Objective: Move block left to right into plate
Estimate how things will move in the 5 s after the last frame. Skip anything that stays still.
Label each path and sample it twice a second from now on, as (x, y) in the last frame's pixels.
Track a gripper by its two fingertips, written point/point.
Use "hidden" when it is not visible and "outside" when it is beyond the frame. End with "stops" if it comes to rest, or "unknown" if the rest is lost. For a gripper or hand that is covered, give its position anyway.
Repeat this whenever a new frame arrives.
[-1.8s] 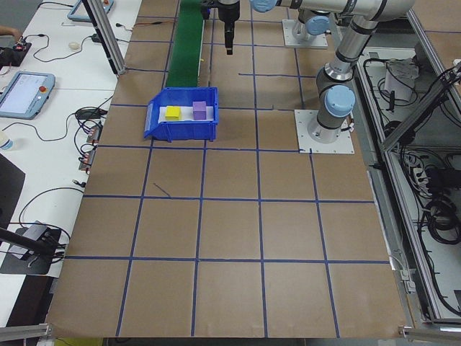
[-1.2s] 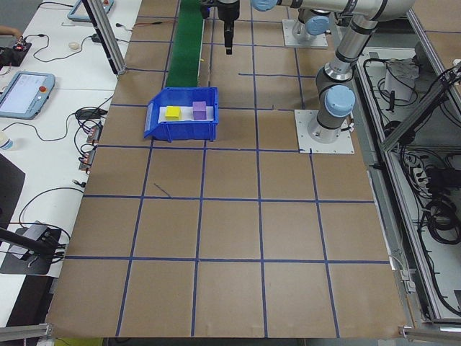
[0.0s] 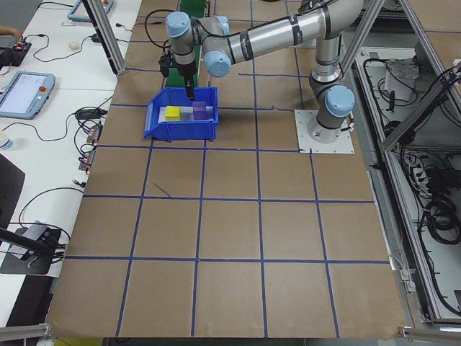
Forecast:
purple block: (200, 110) (200, 110) (200, 110) (200, 110) (200, 110) (200, 110) (200, 109) (198, 106) (195, 103) (191, 98) (184, 79)
robot's left gripper: (192, 99)/(191, 83) (193, 110)/(192, 95) (195, 114)/(194, 99) (197, 117)/(196, 102) (197, 117)/(196, 101) (197, 116)/(196, 100) (198, 115)/(197, 101) (197, 112)/(197, 106) (194, 110)/(194, 104) (187, 97)/(188, 91) (182, 78)/(181, 72)

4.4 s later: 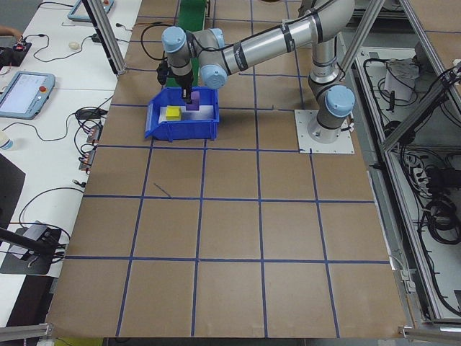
purple block: (192, 101) (185, 81) (185, 77) (185, 74) (185, 72) (184, 70) hidden hidden hidden (185, 52) (186, 48)
robot's left gripper: (189, 100)/(189, 94) (182, 82)/(182, 75) (181, 67)/(181, 61) (181, 74)/(182, 62) (182, 74)/(183, 59) (174, 80)/(176, 65) (163, 100)/(165, 85) (167, 119)/(170, 104) (170, 122)/(172, 107) (166, 119)/(168, 104) (172, 120)/(173, 108)

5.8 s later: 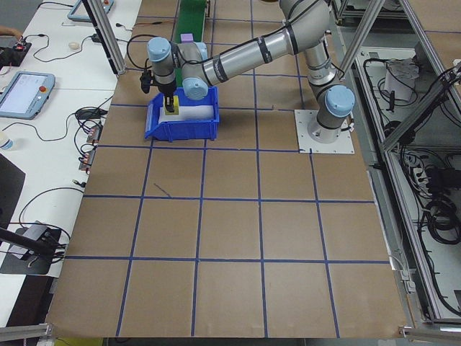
yellow block: (171, 105) (174, 81) (178, 75) (181, 71) (184, 74) (187, 75) (187, 74) (188, 71) (188, 67) (188, 63) (189, 59)
robot's left gripper: (172, 109)/(172, 102) (174, 85)/(175, 78) (179, 72)/(181, 65) (181, 75)/(183, 68) (184, 78)/(186, 71) (186, 81)/(190, 68) (181, 75)/(186, 62) (186, 63)/(190, 50) (211, 57)/(212, 44) (224, 51)/(226, 39) (224, 48)/(226, 34)
robot's right gripper: outside outside (230, 0)/outside (212, 5)/outside (197, 12)/(198, 6) (193, 18)/(193, 12) (192, 21)/(193, 15) (193, 19)/(193, 16) outside outside outside

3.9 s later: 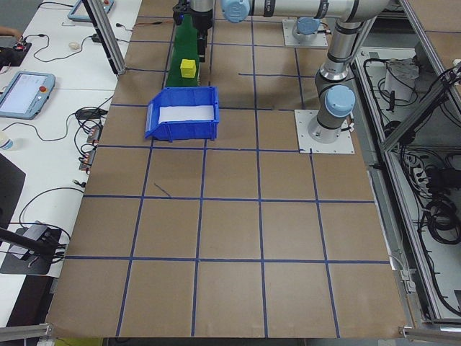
yellow block: (188, 68) (188, 64) (189, 60) (189, 56) (190, 51) (190, 47) (191, 43) (191, 40) (192, 36) (192, 32) (193, 28)
robot's left gripper: (204, 60)/(205, 47) (222, 53)/(224, 41) (224, 48)/(226, 34) stops
robot's right gripper: (196, 5)/(194, 2) outside outside outside outside outside outside (186, 8)/(190, 4) (187, 20)/(192, 15) (189, 26)/(194, 22) (192, 32)/(194, 29)

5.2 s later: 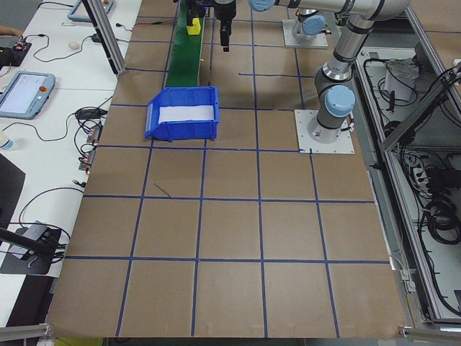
robot's right gripper: (192, 30)/(193, 28) (197, 9)/(197, 6) outside outside outside outside outside outside outside outside outside

